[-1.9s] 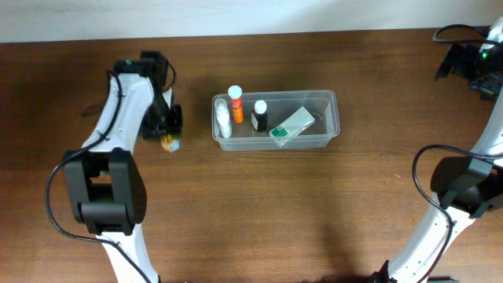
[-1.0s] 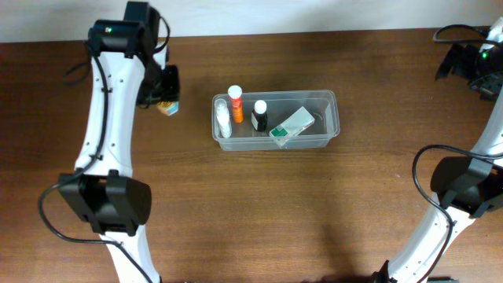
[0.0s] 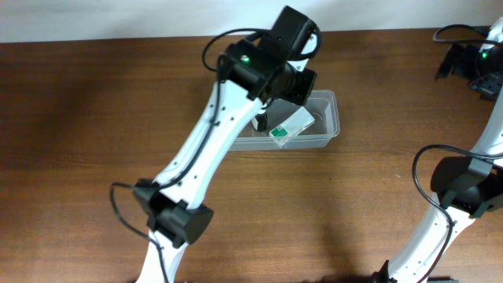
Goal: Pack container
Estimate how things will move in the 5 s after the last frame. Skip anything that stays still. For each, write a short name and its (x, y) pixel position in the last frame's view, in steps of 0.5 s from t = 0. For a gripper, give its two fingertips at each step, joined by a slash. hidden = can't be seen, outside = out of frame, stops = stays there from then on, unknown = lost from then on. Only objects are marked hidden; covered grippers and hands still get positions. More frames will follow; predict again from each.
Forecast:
robot's left gripper: (291, 82)/(308, 88) (297, 95)/(312, 101) (310, 107)/(324, 114) (301, 92)/(335, 112) (272, 82)/(312, 108) (231, 101)/(279, 132) (187, 166)/(235, 183) (177, 183)/(225, 198) (188, 177)/(231, 192) (189, 174)/(225, 192) (163, 175)/(203, 187)

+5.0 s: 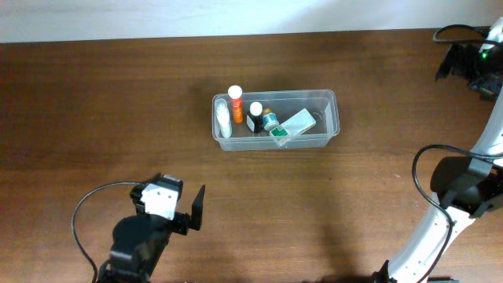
robot's left gripper: (162, 175)/(203, 187) (157, 179)/(198, 189) (148, 179)/(190, 188) (146, 174)/(188, 182) (143, 178)/(185, 184) stops
robot's right gripper: (438, 75)/(476, 94) (438, 75)/(476, 94) (438, 75)/(476, 94) (438, 75)/(476, 94) (438, 75)/(476, 94) (438, 75)/(476, 94) (438, 75)/(476, 94) (433, 60)/(475, 77) (409, 115)/(461, 126) (391, 194)/(443, 199) (377, 173)/(428, 165)

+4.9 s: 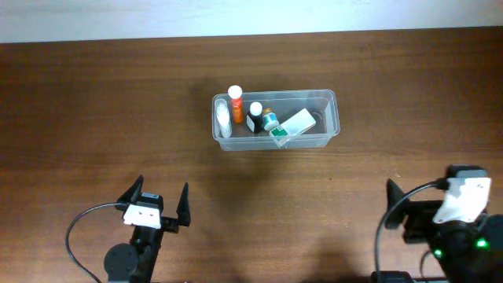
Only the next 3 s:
robot's right gripper: (389, 178)/(442, 176) (351, 168)/(397, 150) (345, 174)/(391, 156) (349, 171)/(395, 157) (348, 177)/(390, 165) stops

